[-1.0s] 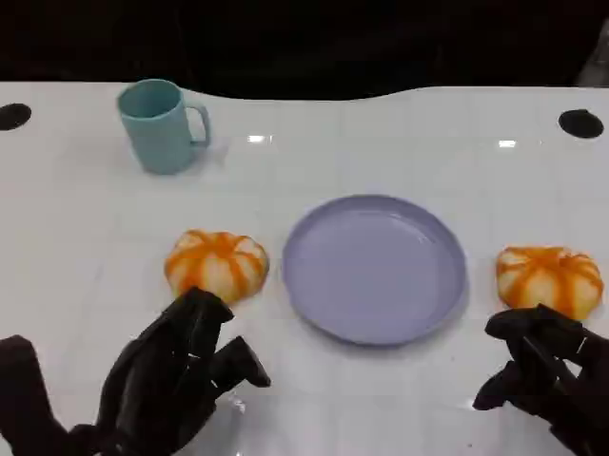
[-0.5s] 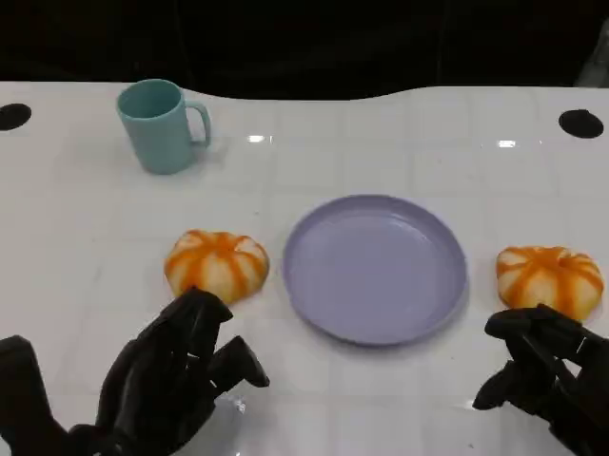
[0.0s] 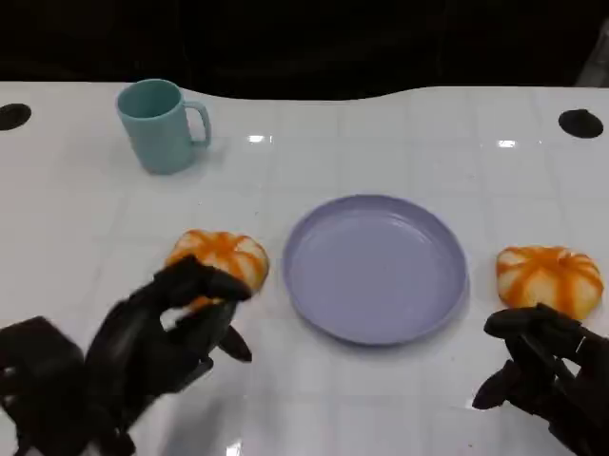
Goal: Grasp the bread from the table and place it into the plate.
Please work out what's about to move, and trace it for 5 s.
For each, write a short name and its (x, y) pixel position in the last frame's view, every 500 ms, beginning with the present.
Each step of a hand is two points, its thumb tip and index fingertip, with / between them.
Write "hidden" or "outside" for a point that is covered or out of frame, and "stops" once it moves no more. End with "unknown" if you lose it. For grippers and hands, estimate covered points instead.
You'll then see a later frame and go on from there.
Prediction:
orange-striped bread roll: (217, 268) (217, 268) (217, 268) (217, 268) (217, 268) (216, 266) (213, 236) (236, 192) (314, 178) (344, 210) (371, 246)
left black robot hand: (247, 358)/(247, 294) (238, 312)/(261, 223) (205, 304)/(255, 206) (218, 296)/(254, 219) (225, 294)/(251, 230) (223, 291)/(246, 235) (218, 261)/(234, 217) (240, 219)/(253, 176) (311, 210)/(335, 165) (340, 238)/(371, 197) (363, 258)/(401, 219)

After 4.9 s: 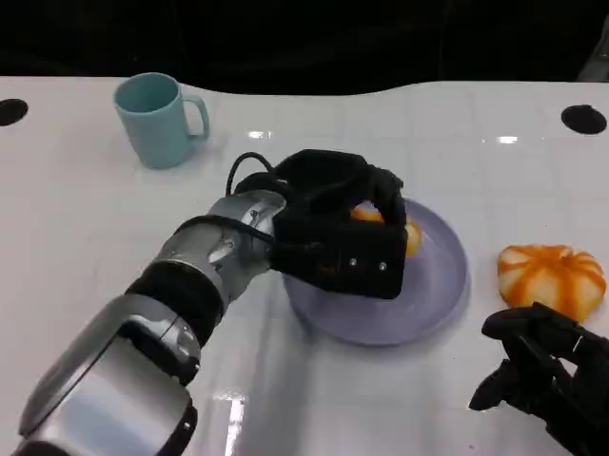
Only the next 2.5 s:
orange-striped bread roll: (369, 236) (378, 287) stops
left black robot hand: (363, 260)/(400, 223) (364, 247)/(405, 203) (364, 211)/(395, 162) (338, 224)/(334, 159) (311, 282)/(288, 205) (290, 354)/(258, 279)

